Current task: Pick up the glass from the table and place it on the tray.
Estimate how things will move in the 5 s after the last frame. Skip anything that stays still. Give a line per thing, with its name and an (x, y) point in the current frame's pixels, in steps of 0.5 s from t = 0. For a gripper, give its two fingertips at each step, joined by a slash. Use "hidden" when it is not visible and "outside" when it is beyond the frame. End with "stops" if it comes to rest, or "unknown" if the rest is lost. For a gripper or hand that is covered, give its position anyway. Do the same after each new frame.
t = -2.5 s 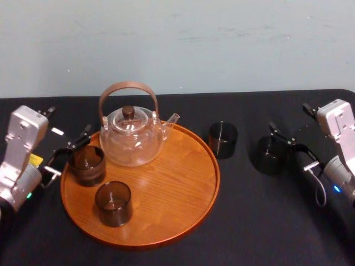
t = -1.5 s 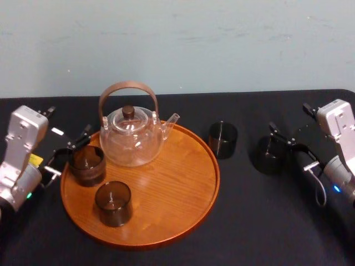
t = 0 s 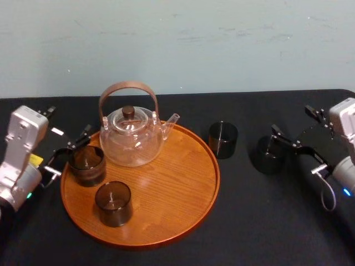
robot's right gripper: (275, 125)/(307, 108) (277, 144)/(308, 125) (278, 161)/(308, 144) (275, 166)/(304, 151) (269, 160)/(298, 146) (262, 157)/(290, 143) (259, 155)/(286, 142) (255, 154)/(282, 141) (256, 154)/(281, 142) (256, 153)/(281, 142) (257, 150)/(281, 137)

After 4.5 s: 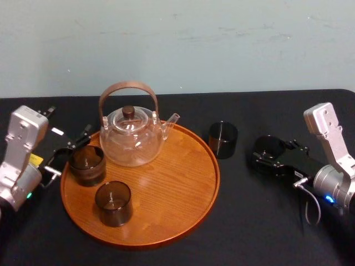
smoky glass cup: (267, 155) (269, 151) (261, 154) (240, 161) (218, 169) (197, 178) (179, 187) (176, 193) (178, 195) (178, 197) (176, 198)
robot's right gripper: (256, 153)/(281, 142) (257, 150)/(281, 137) (250, 156)/(272, 139) (230, 165)/(251, 143) (200, 171)/(218, 147) (178, 185)/(195, 158) (169, 195)/(184, 168) (166, 200)/(181, 174) (168, 201)/(183, 176) stops

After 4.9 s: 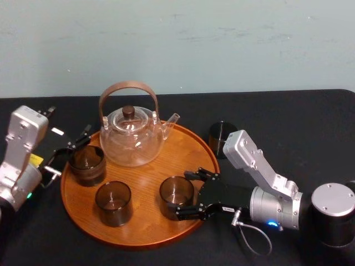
robot's right gripper: (168, 203)/(185, 175) (168, 203)/(185, 175) (180, 205)/(195, 175) (209, 199)/(225, 169) (236, 164)/(259, 144) (233, 155)/(258, 138) (224, 150)/(248, 134) (219, 145)/(244, 130) (222, 143)/(247, 128) (222, 143)/(247, 129) (218, 142)/(243, 128)

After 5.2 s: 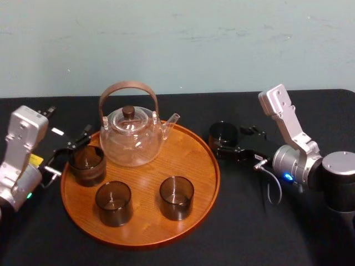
smoky glass cup: (223, 140) (223, 140) (223, 140) (223, 140) (223, 140) (223, 139) (227, 138) (236, 134) (236, 127) (212, 130) (195, 139)
robot's right gripper: (217, 143)/(241, 129) (213, 141)/(237, 127) (210, 139)/(234, 125) (210, 139)/(234, 126) (210, 140)/(234, 127) (211, 140)/(233, 127) (213, 138)/(235, 126) (226, 134)/(249, 122) (225, 126)/(248, 111) (197, 133)/(218, 115) (179, 142)/(200, 124)

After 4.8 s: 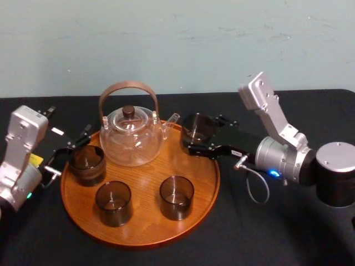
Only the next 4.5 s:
smoky glass cup: (198, 134) (191, 146) (191, 152) (191, 154) (191, 156) stops
robot's right gripper: (185, 138)/(206, 119) (179, 149)/(199, 130) (179, 155)/(198, 138) (179, 158)/(198, 140) (179, 159)/(199, 140) (179, 160)/(200, 140) (184, 158)/(205, 138) (205, 161)/(227, 141) (233, 144)/(259, 126) (250, 128)/(280, 116)

